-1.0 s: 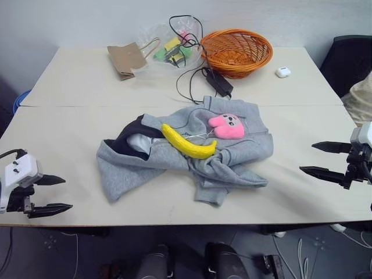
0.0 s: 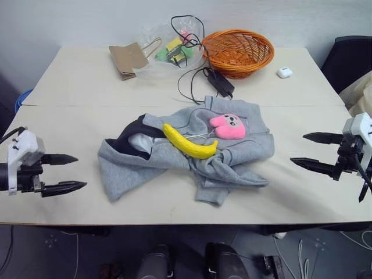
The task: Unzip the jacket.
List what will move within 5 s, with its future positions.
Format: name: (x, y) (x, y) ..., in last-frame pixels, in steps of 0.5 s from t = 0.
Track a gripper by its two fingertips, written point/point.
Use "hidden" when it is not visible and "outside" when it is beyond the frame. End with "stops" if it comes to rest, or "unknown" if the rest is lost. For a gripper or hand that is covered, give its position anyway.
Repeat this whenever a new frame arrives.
gray hooded zip jacket: (189, 149) (189, 149) (189, 149) (189, 149) (189, 149) (189, 149) (189, 149) (190, 150) (197, 159) (206, 172) (206, 173)
yellow banana: (187, 146) (187, 146) (187, 146) (206, 145) (295, 140) (333, 168) (343, 183) stops
pink plush zipper charm: (228, 126) (228, 126) (228, 126) (228, 126) (228, 126) (228, 126) (228, 126) (229, 127) (238, 142) (249, 163) (250, 162)
left gripper: (78, 160)/(87, 184) (146, 136)/(151, 166) (159, 138)/(163, 168) (161, 135)/(163, 165) (175, 137)/(175, 169) (173, 144)/(172, 176) (163, 146)/(161, 177) (161, 152)/(160, 174) (143, 169)/(142, 175) (137, 168)/(135, 178) (157, 151)/(153, 171)
right gripper: (302, 137)/(289, 159) (237, 123)/(229, 145) (199, 140)/(193, 157) (208, 143)/(202, 158) (299, 143)/(285, 152) (337, 162)/(316, 174) (319, 149)/(305, 169) (263, 146)/(261, 165) (272, 164)/(271, 174) (284, 178)/(281, 191) (274, 159)/(270, 181)

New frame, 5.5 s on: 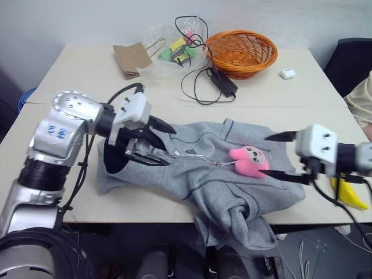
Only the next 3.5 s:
gray hooded zip jacket: (206, 173) (206, 173) (206, 173) (206, 173) (206, 173) (213, 173) stops
pink plush zipper charm: (250, 162) (252, 161) (255, 161) (257, 161) (259, 161) (271, 159) hidden hidden
left gripper: (177, 133)/(171, 164) (188, 142)/(183, 166) (189, 151)/(185, 169) (187, 156)/(183, 172) (187, 157)/(184, 173) (186, 157)/(183, 173) (183, 159)/(180, 175) (180, 160)/(178, 176)
right gripper: (264, 139)/(258, 170) (246, 145)/(241, 170) (249, 152)/(244, 172) (252, 155)/(247, 171) (255, 158)/(251, 170) (267, 155)/(264, 166) outside outside

